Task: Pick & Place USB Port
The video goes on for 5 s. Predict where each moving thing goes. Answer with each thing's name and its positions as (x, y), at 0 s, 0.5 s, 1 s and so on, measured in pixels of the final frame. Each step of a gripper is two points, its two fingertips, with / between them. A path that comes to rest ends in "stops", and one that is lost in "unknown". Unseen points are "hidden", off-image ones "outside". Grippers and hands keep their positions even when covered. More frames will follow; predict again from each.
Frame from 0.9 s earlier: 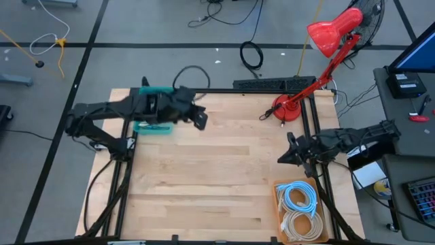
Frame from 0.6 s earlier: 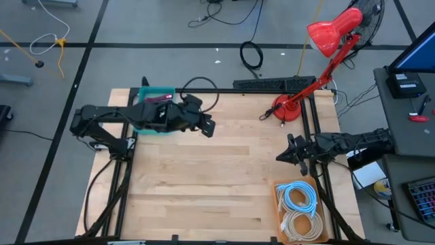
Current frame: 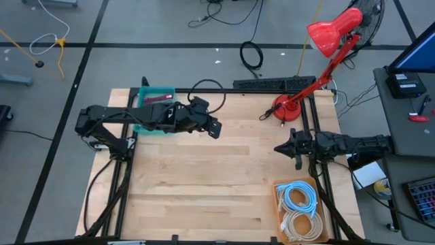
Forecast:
robot's left gripper: (217, 118)/(217, 118) (218, 120)/(218, 120) (218, 120)/(218, 120) (218, 117)/(218, 117) (219, 118)/(219, 118) (198, 127)/(198, 127) (173, 135)/(173, 135) (161, 136)/(161, 136) (163, 138)/(163, 138) (168, 141)/(168, 141) (170, 144)/(170, 144)

